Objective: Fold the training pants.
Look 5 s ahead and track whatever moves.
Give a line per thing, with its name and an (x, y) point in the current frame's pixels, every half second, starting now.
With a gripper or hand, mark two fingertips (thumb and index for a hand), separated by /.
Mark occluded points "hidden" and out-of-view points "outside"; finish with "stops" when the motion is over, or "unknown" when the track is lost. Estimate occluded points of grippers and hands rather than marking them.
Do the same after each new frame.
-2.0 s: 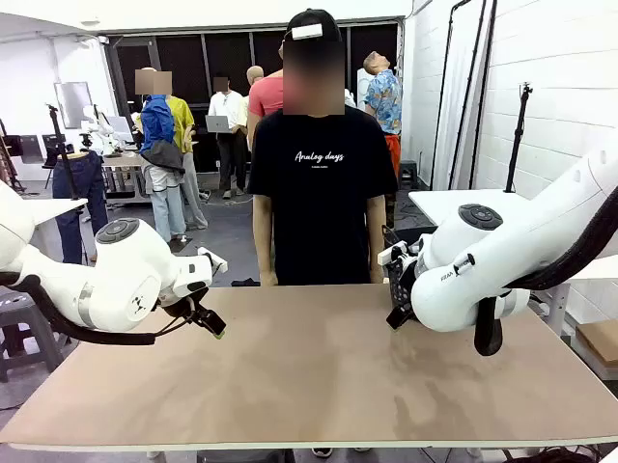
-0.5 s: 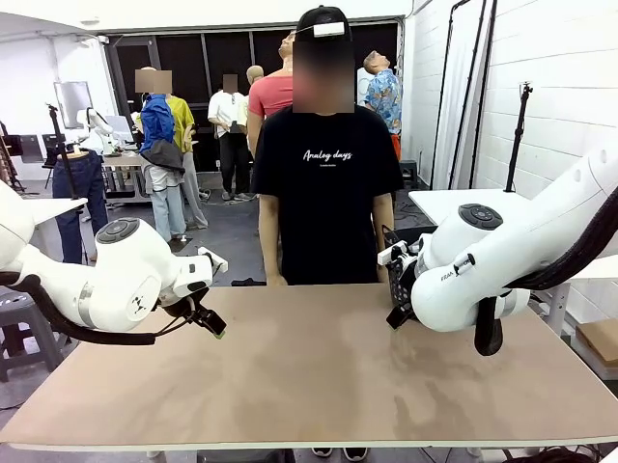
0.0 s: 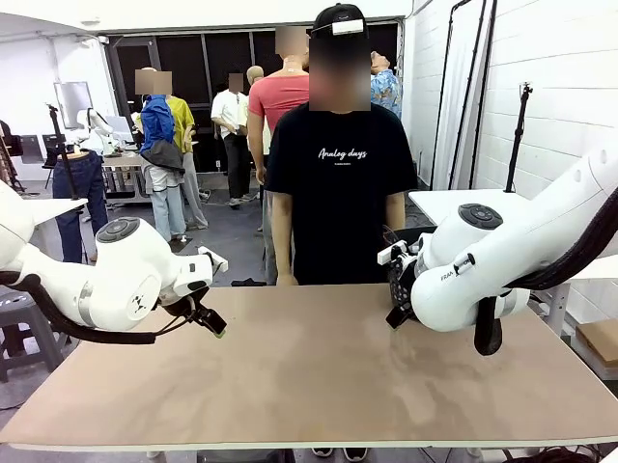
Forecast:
gray training pants: hidden hidden (432, 271) (432, 271) (432, 271) (432, 271) (432, 271) (432, 271) (429, 227) (426, 171) (384, 89)
hand on the left: (296, 289)/(292, 302) (301, 287)/(296, 299) (299, 287)/(295, 300) (314, 283)/(308, 295) (328, 279)/(322, 290) (355, 270)/(349, 282) (390, 260)/(385, 271) (425, 249)/(421, 260) (417, 194)/(417, 199) (398, 129)/(403, 125) (333, 19)/(330, 7)
hand on the right: (392, 281)/(396, 293) outside outside outside (398, 234)/(406, 241) (398, 233)/(406, 240) (398, 231)/(407, 238) (399, 229)/(407, 237) outside outside (391, 226)/(401, 231)
robot's left gripper: (221, 335)/(195, 320) (214, 311)/(188, 296) (212, 285)/(184, 270) stops
robot's right gripper: (418, 310)/(392, 328) (417, 289)/(389, 305) (426, 266)/(398, 283) (428, 253)/(400, 271) stops

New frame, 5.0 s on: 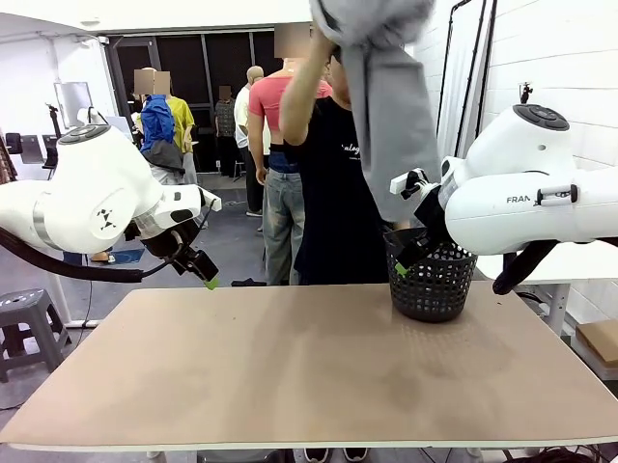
gray training pants: (384, 89) (309, 166) (303, 201) (325, 218) (322, 226) (314, 237) (316, 275) (318, 290) (302, 222) (295, 184) (301, 188)
hand on the left: (333, 19)/(330, 7) (278, 118)/(275, 106) (273, 159)/(270, 151) (296, 159)/(299, 149) (307, 165)/(314, 159) (288, 156)/(292, 154) (278, 184)/(282, 194) (268, 200)/(273, 211) (235, 109)/(245, 125) (213, 54)/(223, 72) (229, 56)/(238, 71)
hand on the right: (391, 226)/(401, 231) (350, 176)/(348, 189) (346, 157)/(337, 166) (323, 150)/(313, 161) (319, 160)/(308, 177) (345, 207)/(337, 215) (367, 221)/(359, 231) (369, 209)/(360, 218) (367, 115)/(357, 124) (369, 63)/(358, 80) (359, 66)/(353, 86)

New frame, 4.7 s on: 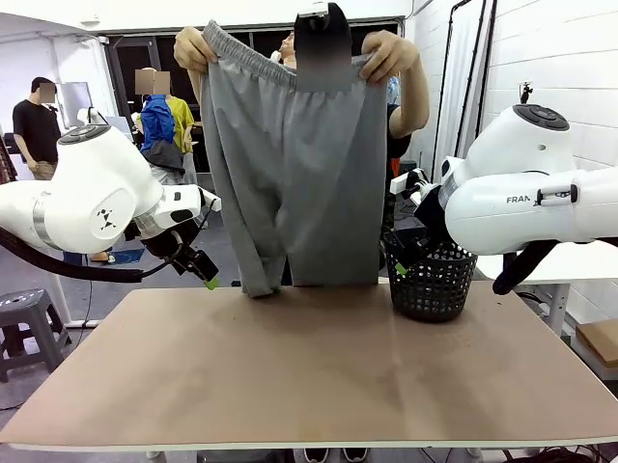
gray training pants: (295, 177) (305, 195) (316, 212) (323, 219) (319, 190) (318, 179) (319, 194) (319, 214) (311, 212) (304, 210) (298, 207)
hand on the left: (207, 41)/(216, 60) (245, 66)/(253, 78) (282, 90)/(289, 95) (303, 100)/(307, 104) (294, 56)/(294, 68) (296, 30)/(298, 39) (296, 57)/(300, 65) (296, 96)/(300, 105) (290, 103)/(295, 114) (297, 104)/(301, 119) (300, 99)/(297, 115)
hand on the right: (370, 54)/(360, 76) (352, 73)/(348, 93) (335, 93)/(336, 110) (330, 102)/(330, 115) (347, 60)/(339, 77) (355, 37)/(347, 53) (354, 66)/(346, 80) (350, 106)/(343, 119) (336, 106)/(329, 120) (332, 101)/(320, 116) (348, 138)/(339, 152)

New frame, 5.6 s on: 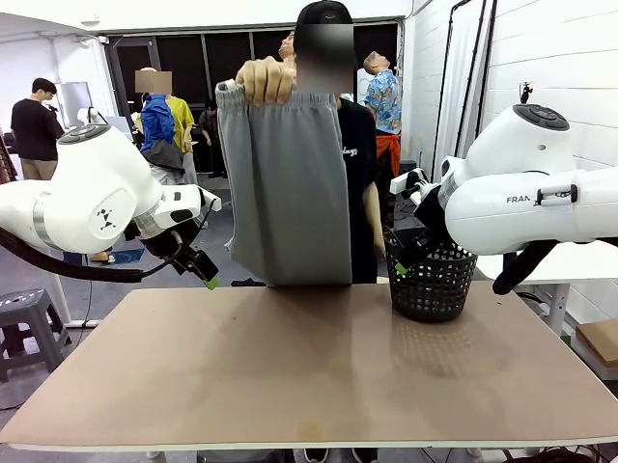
gray training pants: (290, 198) (298, 216) (307, 235) (308, 235) (309, 238) (308, 238) (308, 237) (309, 238) (310, 240) stops
hand on the left: (290, 85)/(282, 103) (302, 116)/(298, 135) (315, 147)/(314, 166) (317, 149)/(315, 168) (318, 153)/(316, 172) (317, 153)/(315, 172) (317, 152)/(315, 171) (318, 153)/(317, 171) (321, 156)/(320, 175) (324, 158)/(322, 176) (324, 160)/(323, 178)
hand on the right: (379, 249)/(383, 260) (390, 243)/(395, 254) (401, 237)/(407, 247) (401, 238)/(407, 248) (397, 240)/(402, 249) (393, 241)/(397, 252) (390, 242)/(395, 253) (390, 242)/(395, 253) (390, 243)/(395, 254) (390, 243)/(395, 254) outside
robot's left gripper: (213, 286)/(186, 271) (213, 286)/(186, 271) (213, 286)/(186, 271) (213, 286)/(186, 271) (184, 300)/(170, 274) (183, 293)/(181, 265) (186, 302)/(189, 275) (193, 298)/(198, 270) (218, 296)/(225, 268) (234, 285)/(239, 257) (249, 276)/(253, 250)
robot's right gripper: (428, 253)/(400, 270) (428, 253)/(400, 270) (428, 253)/(400, 270) (429, 253)/(401, 271) (439, 252)/(422, 277) (438, 250)/(437, 279) (438, 256)/(441, 286) (428, 258)/(431, 287) (401, 256)/(406, 284) (385, 250)/(388, 278) (374, 239)/(376, 268)

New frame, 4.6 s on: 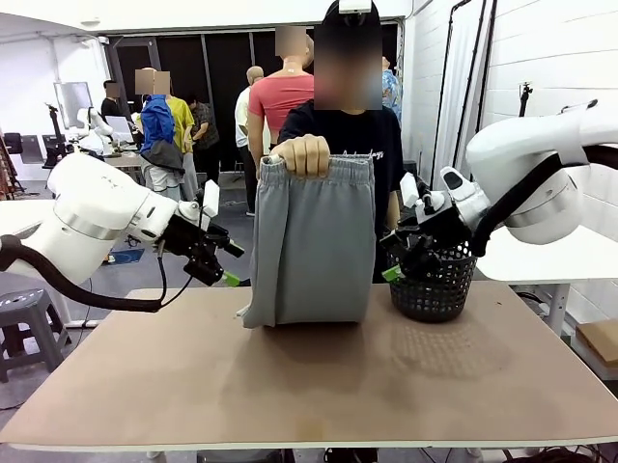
hand on the left: (324, 158)/(323, 176) (324, 160)/(323, 178) (326, 162)/(324, 180) (329, 164)/(327, 181) (331, 165)/(329, 182) (332, 163)/(330, 180) (336, 165)/(334, 182) (336, 166)/(334, 183) (335, 166)/(333, 183) (335, 168)/(333, 186) (337, 171)/(334, 189)
robot's left gripper: (238, 283)/(243, 255) (251, 275)/(253, 248) (253, 272)/(254, 247) (267, 260)/(266, 236) (271, 259)/(273, 233) (276, 247)/(277, 222) (286, 237)/(286, 212) (291, 230)/(293, 206) (293, 231)/(295, 211) (301, 225)/(302, 214) (301, 214)/(301, 212)
robot's right gripper: (382, 248)/(384, 276) (372, 238)/(374, 267) (373, 240)/(376, 270) (366, 232)/(368, 261) (363, 230)/(365, 258) (355, 229)/(358, 256) (345, 217)/(350, 245) (342, 211)/(347, 239) (339, 207)/(344, 231) (336, 212)/(338, 220) (337, 216)/(337, 217)

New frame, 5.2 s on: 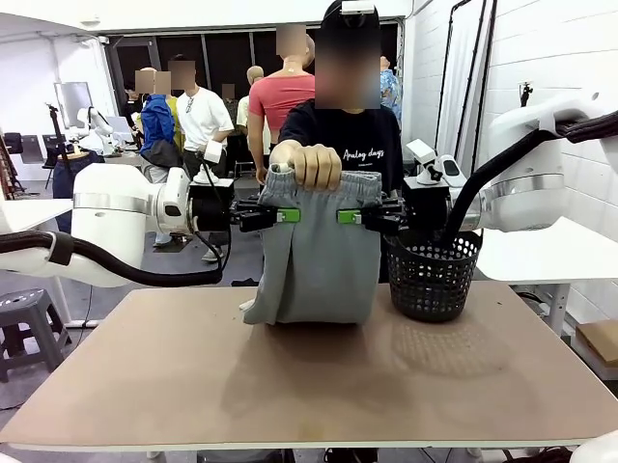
hand on the left: (336, 172)/(333, 190) (336, 176)/(334, 194) (354, 167)/(338, 150) outside outside outside outside outside outside outside outside

